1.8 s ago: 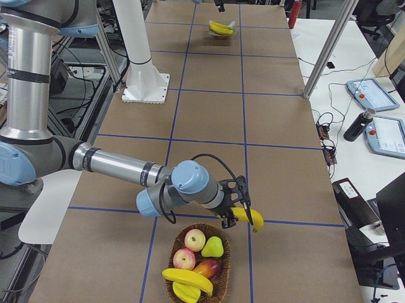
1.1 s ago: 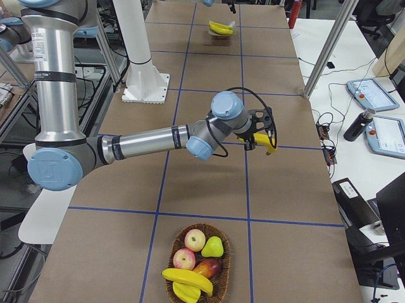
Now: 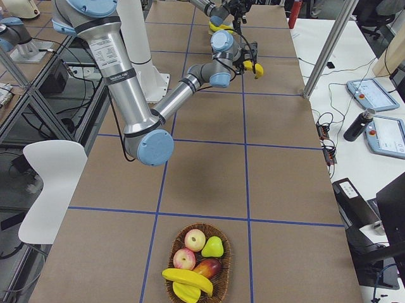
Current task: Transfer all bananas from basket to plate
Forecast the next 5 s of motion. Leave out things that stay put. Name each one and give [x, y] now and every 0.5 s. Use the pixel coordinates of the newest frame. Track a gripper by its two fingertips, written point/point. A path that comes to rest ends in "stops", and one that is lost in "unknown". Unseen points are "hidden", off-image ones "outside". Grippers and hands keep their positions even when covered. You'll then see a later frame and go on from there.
curved yellow banana: [254, 68] [245, 51] [242, 48] [239, 46] [238, 47] [236, 49] [235, 49] [233, 48] [232, 47] [232, 47] [233, 43]
robot's left gripper: [240, 35]/[244, 25] [237, 44]/[244, 33] [233, 48]/[242, 36] [231, 49]/[241, 37] [232, 51]/[241, 40] [231, 53]/[240, 43] [231, 54]/[240, 43] [232, 54]/[239, 46] [233, 53]/[237, 48] [233, 53]/[237, 48] [234, 48]/[237, 44]
robot's right gripper: [245, 62]/[245, 70] [236, 44]/[236, 52] [231, 36]/[230, 44] [230, 41]/[230, 49] [230, 46]/[231, 54] [228, 47]/[229, 54] [225, 46]/[227, 53] [224, 44]/[226, 51] [223, 43]/[226, 51] [224, 42]/[229, 57] [241, 67]/[245, 82]

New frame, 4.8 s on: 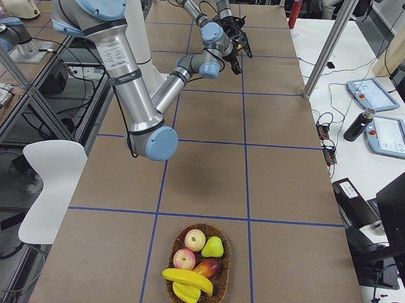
curved yellow banana: [234, 46] [231, 37] [229, 27] [227, 18] [227, 17] [226, 17] [223, 25] stops
robot's left gripper: [232, 53]/[236, 49] [236, 33]/[239, 31] [231, 22]/[232, 21] [229, 21]/[229, 21] [230, 20]/[229, 21] [227, 20]/[226, 22] [230, 18]/[228, 22] [231, 16]/[228, 20] stops
robot's right gripper: [235, 55]/[239, 70] [246, 88]/[251, 103] [244, 120]/[253, 135] [241, 133]/[251, 149] [241, 134]/[251, 149] [241, 134]/[251, 150] [241, 134]/[251, 150] [239, 142]/[249, 158] [233, 188]/[243, 209] [215, 238]/[220, 263] [201, 262]/[197, 289]

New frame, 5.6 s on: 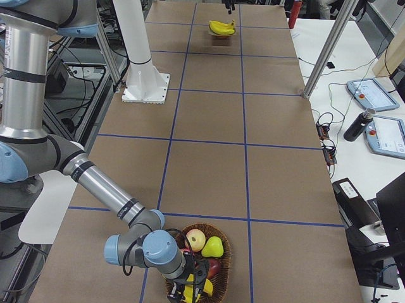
long yellow banana: [189, 279] [189, 279] [193, 278] [198, 276] [211, 256] [236, 211] [261, 166] [265, 131] [269, 97] [262, 78] [254, 67]
robot's left gripper: [232, 12]/[229, 16] [233, 12]/[229, 15] [233, 11]/[230, 14] [233, 11]/[229, 14] [234, 11]/[230, 15] [242, 14]/[238, 16] [242, 21]/[239, 21] [242, 23]/[240, 21] [238, 27]/[236, 23] [230, 32]/[228, 27] [223, 37]/[219, 32]
robot's right gripper: [192, 271]/[184, 297] [190, 273]/[182, 297] [189, 276]/[184, 291] [197, 272]/[194, 284] [216, 256]/[215, 268] [242, 210]/[242, 221] [263, 156]/[263, 166] [269, 118]/[268, 126] [268, 94]/[266, 102] [260, 74]/[257, 82] [249, 59]/[246, 67]

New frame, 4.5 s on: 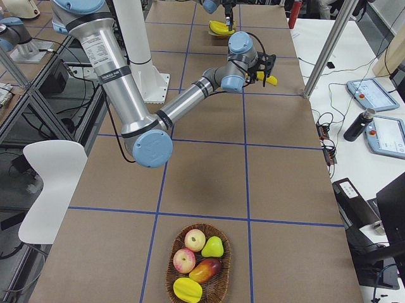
long yellow banana: [261, 76] [253, 67] [244, 57] [238, 51] [233, 47] [230, 45] [227, 42] [226, 41] [227, 38] [232, 27] [229, 26]
robot's left gripper: [230, 32]/[227, 28] [222, 38]/[218, 32] [218, 40]/[214, 35] [217, 40]/[213, 35] [215, 42]/[211, 35] [216, 42]/[211, 36] [215, 43]/[212, 39] [214, 43]/[213, 41] [216, 41]/[215, 39] [224, 33]/[223, 32] [221, 32]/[219, 33]
robot's right gripper: [259, 73]/[257, 80] [248, 59]/[246, 66] [240, 50]/[237, 57] [235, 45]/[232, 52] [228, 41]/[225, 48] [225, 39]/[223, 46] [223, 36]/[220, 43] [223, 34]/[221, 43] [235, 34]/[231, 52] [248, 65]/[244, 81] [247, 101]/[247, 117]

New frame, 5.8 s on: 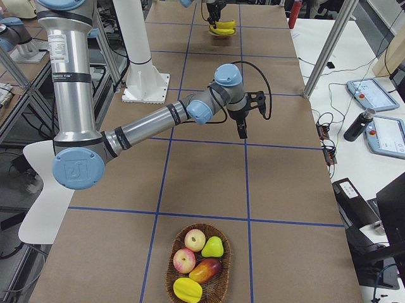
robot's left gripper: [217, 28]/[215, 30] [219, 25]/[213, 31] [223, 16]/[217, 22] outside/[224, 2] outside outside outside outside outside stops
robot's right gripper: [243, 120]/[245, 137] [244, 120]/[246, 137] [245, 124]/[247, 142] [241, 145]/[244, 163] [225, 166]/[228, 186] [212, 184]/[212, 207] [209, 194]/[207, 217] [207, 197]/[206, 220] [210, 198]/[209, 221] stops

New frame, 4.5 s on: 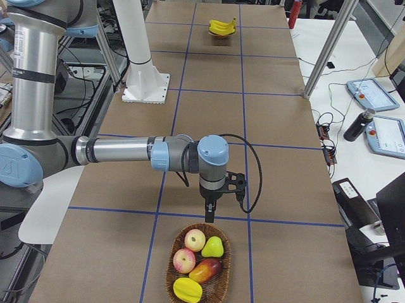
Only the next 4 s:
robot's right gripper: [212, 197]/[211, 219] [212, 196]/[211, 219] [209, 199]/[208, 221] [204, 203]/[202, 225] [205, 201]/[202, 223] stops

